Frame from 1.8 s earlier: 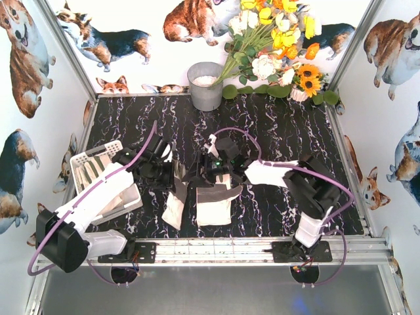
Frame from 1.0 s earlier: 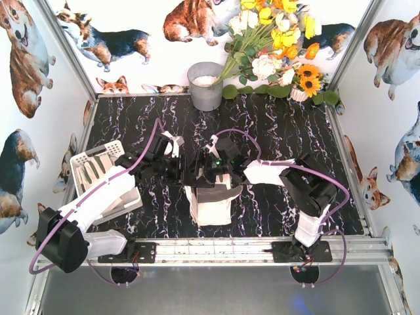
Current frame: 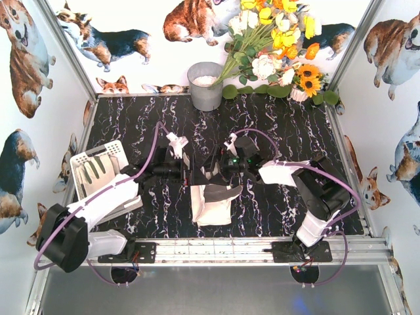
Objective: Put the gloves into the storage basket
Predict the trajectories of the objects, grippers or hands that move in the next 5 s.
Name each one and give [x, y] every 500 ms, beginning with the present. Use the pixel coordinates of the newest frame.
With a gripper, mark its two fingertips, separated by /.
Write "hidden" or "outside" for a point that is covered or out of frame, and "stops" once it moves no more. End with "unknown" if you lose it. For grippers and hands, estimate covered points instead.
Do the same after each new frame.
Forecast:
white and grey work glove: [198, 188] [199, 188] [199, 188] [200, 188] [204, 188] [202, 188] [205, 184] [205, 174] [209, 175] [218, 187] [216, 189]
robot's left gripper: [195, 182]/[208, 181] [180, 185]/[189, 181] [181, 194]/[189, 189] [190, 194]/[195, 190] [192, 193]/[196, 190] [193, 190]/[193, 190] [187, 183]/[195, 179] [197, 175]/[200, 173] [200, 177]/[200, 177] [206, 190]/[206, 190] [204, 191]/[204, 191]
robot's right gripper: [197, 172]/[207, 181] [199, 170]/[209, 180] [199, 168]/[209, 178] [201, 169]/[211, 178] [202, 182]/[213, 187] [207, 188]/[207, 188] [208, 180]/[208, 180] [208, 172]/[208, 172] [221, 175]/[221, 175] [230, 194]/[230, 194] [227, 195]/[228, 195]

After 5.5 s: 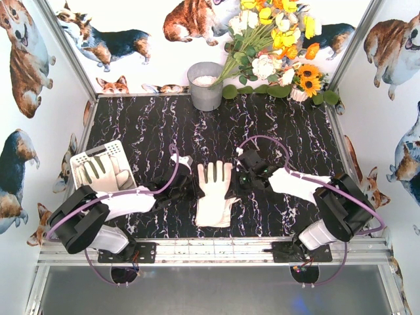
white and grey work glove: [215, 191] [215, 192] [215, 192] [215, 192] [217, 194] [215, 194] [214, 194] [213, 194] [212, 194] [215, 181] [212, 173]
white and grey work glove: [216, 197] [216, 197] [216, 197] [216, 197] [216, 198] [215, 198] [214, 198] [213, 198] [212, 198] [216, 184] [213, 175]
robot's left gripper: [204, 194]/[204, 194] [204, 194]/[204, 194] [196, 188]/[201, 188] [205, 194]/[207, 194] [204, 195]/[207, 195] [199, 189]/[209, 189] [197, 198]/[202, 197] [198, 199]/[199, 198] [198, 198]/[199, 198] [189, 183]/[198, 180] [199, 176]/[204, 175]
robot's right gripper: [227, 197]/[227, 197] [227, 199]/[228, 199] [227, 200]/[227, 200] [228, 200]/[229, 200] [239, 187]/[254, 190] [232, 197]/[245, 203] [226, 197]/[236, 205] [222, 200]/[228, 205] [224, 204]/[224, 204] [224, 184]/[224, 184] [224, 175]/[224, 175]

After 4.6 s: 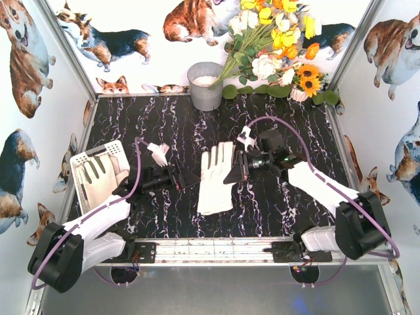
white and grey work glove: [216, 177] [212, 172] [207, 166] [204, 164] [186, 162] [156, 162] [129, 167] [118, 171] [110, 174] [106, 176] [105, 179]
white and grey work glove: [217, 180] [212, 174] [207, 168] [204, 166] [187, 163] [157, 164] [131, 168] [120, 172] [112, 175] [108, 177] [107, 180]
robot's left gripper: [190, 181]/[200, 179] [202, 176]/[205, 175] [202, 170]/[203, 170] [197, 167]/[197, 167] [186, 164]/[186, 164] [151, 163]/[151, 163] [128, 166]/[128, 166] [109, 172]/[109, 172] [101, 175]/[101, 175] [98, 178]/[98, 178] [95, 185]/[95, 185]
robot's right gripper: [224, 182]/[224, 182] [223, 173]/[223, 173] [220, 171]/[221, 171] [218, 171]/[219, 171] [211, 171]/[216, 170] [217, 170]/[231, 168] [227, 173]/[241, 173] [224, 173]/[238, 172] stops

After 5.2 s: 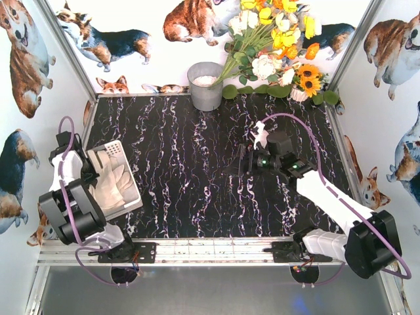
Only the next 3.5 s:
robot's left gripper: [94, 188]/[94, 188] [85, 191]/[97, 186] [81, 179]/[92, 175] [89, 175]/[97, 172] [90, 165]/[107, 158] [92, 142]/[113, 133] [110, 165]/[131, 159] [121, 148]/[142, 146]
robot's right gripper: [226, 170]/[238, 170] [229, 172]/[242, 171] [232, 175]/[245, 175] [232, 174]/[244, 174] [237, 172]/[252, 172] [269, 153]/[289, 158] [279, 161]/[301, 163] [276, 159]/[297, 159]

